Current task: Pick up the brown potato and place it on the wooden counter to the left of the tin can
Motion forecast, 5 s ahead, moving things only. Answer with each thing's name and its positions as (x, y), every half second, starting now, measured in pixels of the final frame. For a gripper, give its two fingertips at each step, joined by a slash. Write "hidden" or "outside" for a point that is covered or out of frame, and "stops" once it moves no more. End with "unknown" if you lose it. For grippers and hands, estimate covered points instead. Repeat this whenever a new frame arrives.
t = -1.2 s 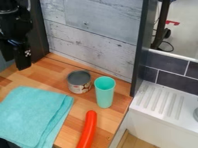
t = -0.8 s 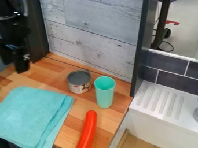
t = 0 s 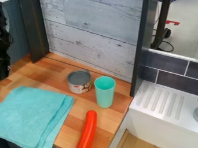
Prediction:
brown potato: hidden hidden hidden hidden (12, 66) (26, 66) (50, 66) (60, 68) (59, 69) (64, 70) (67, 71)
black robot gripper: (0, 70)/(2, 79) outside outside outside (6, 68)/(22, 73) (21, 67)/(35, 72) (44, 67)/(57, 72) (54, 69)/(66, 73) (52, 69)/(65, 73) (43, 61)/(58, 65) (27, 55)/(44, 59)

